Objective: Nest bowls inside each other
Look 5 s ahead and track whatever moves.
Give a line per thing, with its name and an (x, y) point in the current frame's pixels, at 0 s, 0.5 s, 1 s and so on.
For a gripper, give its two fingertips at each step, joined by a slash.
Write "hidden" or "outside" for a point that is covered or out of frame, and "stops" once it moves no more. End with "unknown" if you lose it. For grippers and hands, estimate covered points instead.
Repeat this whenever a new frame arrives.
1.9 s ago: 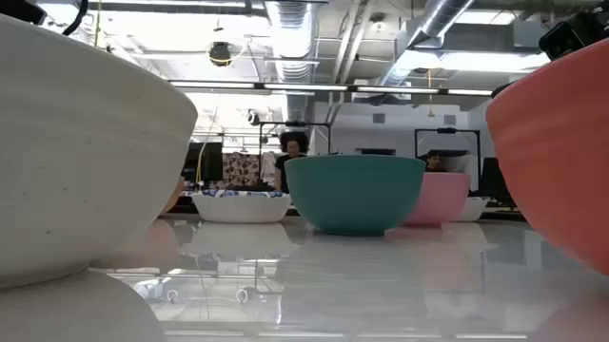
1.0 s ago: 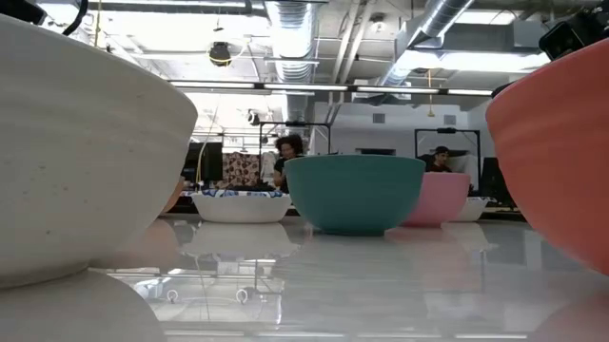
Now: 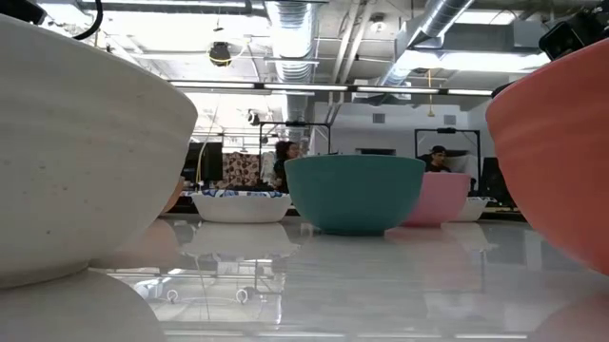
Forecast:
robot's left gripper: (108, 161)/(100, 157) (108, 161)/(101, 158) (125, 141)/(129, 136) (129, 132)/(140, 116) (131, 128)/(141, 110) (131, 131)/(141, 113) (157, 24)/outside outside outside outside (174, 9)/outside
robot's right gripper: (496, 96)/(492, 100) (496, 97)/(492, 100) (495, 89)/(491, 93) (481, 47)/(479, 54) (492, 5)/(489, 12) (489, 15)/(485, 22) (486, 12)/(484, 19) outside (447, 39)/(459, 53) (439, 108)/(450, 114) (498, 130)/(503, 136)

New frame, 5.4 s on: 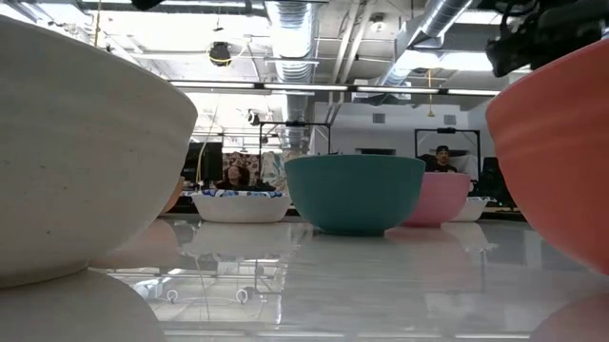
pink bowl: (422, 199) (422, 199) (422, 199) (422, 199) (422, 199) (422, 199) (422, 199) (422, 199) (418, 199) (413, 199) (408, 199)
robot's left gripper: outside (257, 54)/(257, 25) (323, 66)/(325, 35) (351, 49)/(357, 30) outside outside outside outside outside outside outside
robot's right gripper: (573, 119)/(571, 129) outside outside (554, 109)/(569, 115) (489, 134)/(488, 131) (463, 162)/(458, 158) (469, 183)/(464, 180) (466, 200)/(459, 194) (469, 220)/(466, 216) (457, 178)/(457, 178) (473, 154)/(487, 156)

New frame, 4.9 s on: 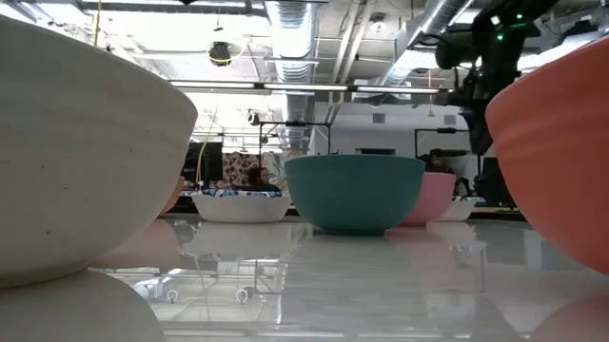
blue-patterned paper bowl: (441, 208) (441, 208) (441, 208) (436, 203) (419, 145) (385, 120) (348, 108) (311, 96) (306, 83) (303, 78) (299, 67)
robot's left gripper: outside (226, 16)/outside (225, 18)/outside (226, 21)/outside (248, 28)/outside (278, 61)/(287, 33) (278, 73)/(288, 47) (270, 86)/(283, 63) (261, 80)/(275, 58) (264, 87)/(277, 70) (256, 89)/(256, 88)
robot's right gripper: (472, 153)/(479, 154) (462, 172)/(495, 175) (458, 208)/(491, 209) (470, 211)/(471, 211) (449, 151)/(449, 151) (410, 109)/(410, 109) (358, 113)/(358, 114) (329, 104)/(329, 104) (338, 98)/(338, 98) (334, 95)/(335, 96) (335, 82)/(338, 86)

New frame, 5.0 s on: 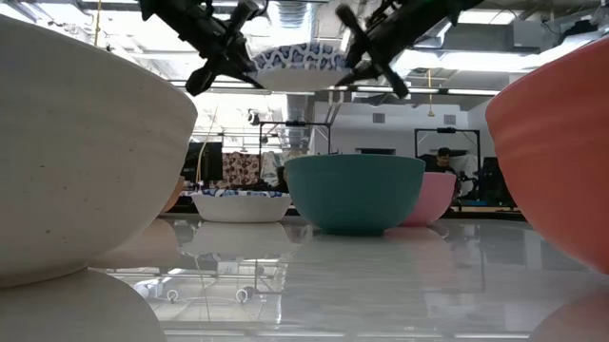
blue-patterned paper bowl: (299, 67) (271, 92) (252, 123) (245, 151) (242, 168) (239, 188) (237, 198) stops
robot's left gripper: (256, 89)/(256, 88) (246, 95)/(246, 95) (213, 123)/(213, 123) (199, 156)/(199, 156) (208, 153)/(211, 151) (205, 157)/(219, 146) (208, 137)/(219, 127) (237, 67)/(244, 52) (239, 61)/(245, 44) stops
robot's right gripper: (335, 82)/(338, 86) (351, 67)/(359, 78) (366, 52)/(379, 70) (365, 57)/(377, 73) (365, 58)/(377, 74) (366, 59)/(378, 75) (370, 58)/(381, 74) (564, 111)/(566, 117) outside outside outside

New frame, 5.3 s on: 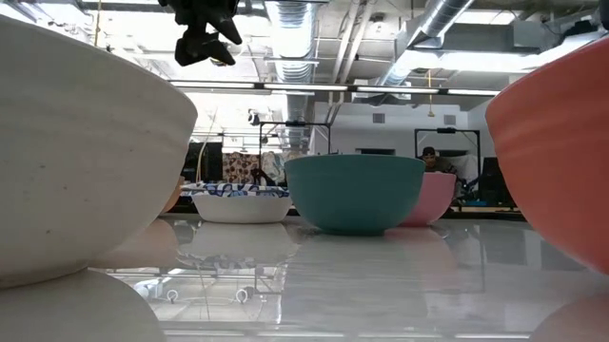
blue-patterned paper bowl: hidden (540, 177) (430, 110) (349, 71) (316, 57) (304, 48) (298, 46) (291, 50) (270, 71) (253, 116) (247, 164)
robot's left gripper: (235, 63)/(241, 45) (235, 64)/(244, 46) (250, 54)/(259, 35) (261, 45)/(269, 26) (259, 55)/(271, 32) (261, 63)/(274, 40) (266, 63)/(273, 52) (269, 63)/(269, 63) (239, 89)/(239, 89) (228, 130)/(228, 130) (223, 162)/(223, 162)
robot's right gripper: outside outside (478, 89)/(478, 89) (379, 68)/(379, 68) (351, 59)/(351, 59) (340, 50)/(340, 50) (339, 51)/(342, 53) (333, 47)/(347, 59) (336, 13)/(353, 33) (337, 20)/(355, 39) (339, 22)/(357, 41)

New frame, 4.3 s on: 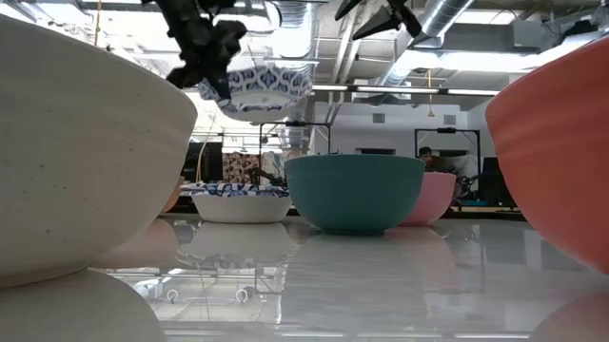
blue-patterned paper bowl: (255, 93) (249, 151) (243, 168) (238, 181) (236, 185) stops
light orange bowl: (133, 194) (133, 194) (133, 194) (133, 194) (133, 194) (133, 194) (133, 194) hidden hidden hidden (160, 125)
robot's left gripper: (229, 104)/(229, 104) (223, 159)/(223, 159) (226, 161)/(228, 160) (221, 165)/(231, 158) (221, 148)/(231, 141) (174, 62)/(178, 50) (133, 129)/(136, 127) (129, 161)/(131, 165) (117, 191)/(118, 196) (126, 194)/(126, 194) (155, 155)/(155, 155)
robot's right gripper: (337, 19)/(355, 38) (338, 21)/(356, 40) (340, 24)/(358, 43) (340, 25)/(358, 43) (340, 24)/(358, 43) (344, 24)/(361, 41) (346, 30)/(363, 45) (346, 30)/(363, 45) (347, 31)/(363, 46) (350, 35)/(366, 49) (362, 54)/(380, 64)

